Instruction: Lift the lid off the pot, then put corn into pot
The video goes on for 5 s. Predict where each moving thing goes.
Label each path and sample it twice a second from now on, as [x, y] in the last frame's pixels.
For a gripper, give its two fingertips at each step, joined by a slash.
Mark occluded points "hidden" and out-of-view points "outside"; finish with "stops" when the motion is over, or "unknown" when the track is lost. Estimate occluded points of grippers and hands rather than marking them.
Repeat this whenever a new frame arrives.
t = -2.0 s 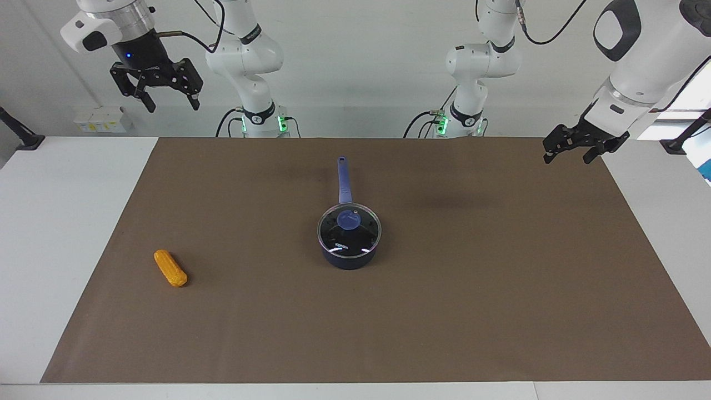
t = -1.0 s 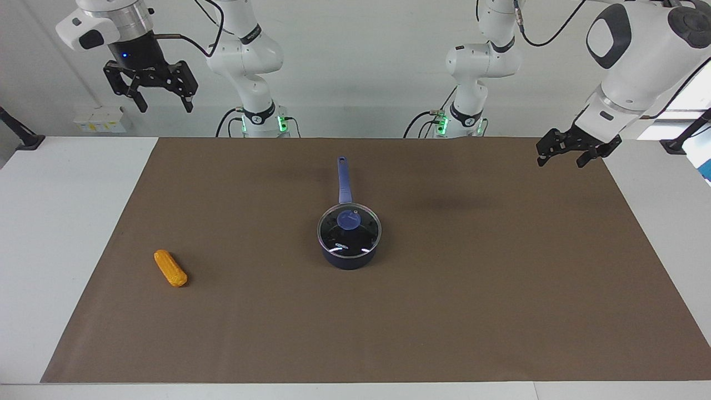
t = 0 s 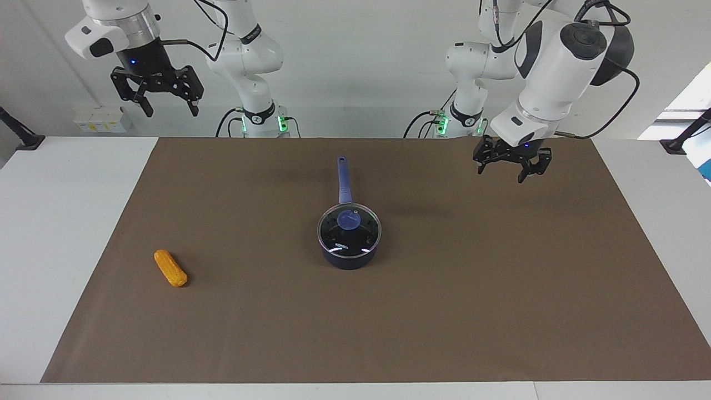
yellow corn cob: [170, 268] [170, 268] [170, 268] [170, 268] [170, 268] [170, 268] [171, 268] [168, 260] [180, 236] [235, 225] [294, 222]
glass lid with blue knob: [349, 230] [349, 230] [349, 230] [349, 230] [349, 230] [349, 230] [351, 229] [362, 231] [398, 241] [443, 249] [482, 251]
robot's left gripper: [482, 172]/[519, 180] [442, 181]/[477, 190] [395, 200]/[429, 205] [358, 212]/[391, 213] [336, 221]/[369, 220] [335, 225]/[367, 224] [339, 226]/[360, 226] [343, 226]/[365, 226] [382, 237]/[405, 236] [431, 244]/[453, 245] [472, 248]/[493, 252]
robot's right gripper: [152, 114]/[194, 113] [160, 172]/[201, 167] [143, 251]/[180, 234] [148, 275]/[177, 253] [156, 283]/[184, 260] [160, 283]/[183, 264] [167, 278]/[179, 271] [161, 267]/[174, 261] [175, 240]/[190, 236] [233, 226]/[247, 224] [287, 220]/[301, 220]

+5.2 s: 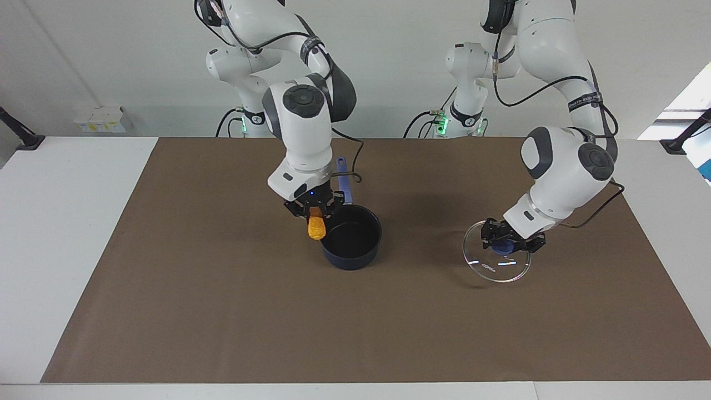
yellow corn cob: [317, 221] [345, 229] [349, 235] [351, 237] [350, 239] [343, 241] stops
glass lid with blue knob: [497, 251] [519, 242] [526, 229] stops
robot's left gripper: [485, 247]/[506, 252] [512, 233]/[531, 243] [519, 220]/[536, 230] [520, 217]/[548, 232] [529, 220]/[561, 231] [529, 211]/[563, 213] [546, 185]/[582, 184] [549, 154]/[585, 154] [545, 146]/[582, 147] stops
robot's right gripper: [309, 223]/[323, 223] [341, 232]/[354, 230] [342, 238]/[354, 236] [346, 239]/[357, 238] [340, 240]/[361, 237] [318, 241]/[351, 237] [257, 215]/[294, 213] [204, 182]/[241, 181] [157, 171]/[195, 171] [117, 146]/[157, 144] [120, 121]/[164, 119]

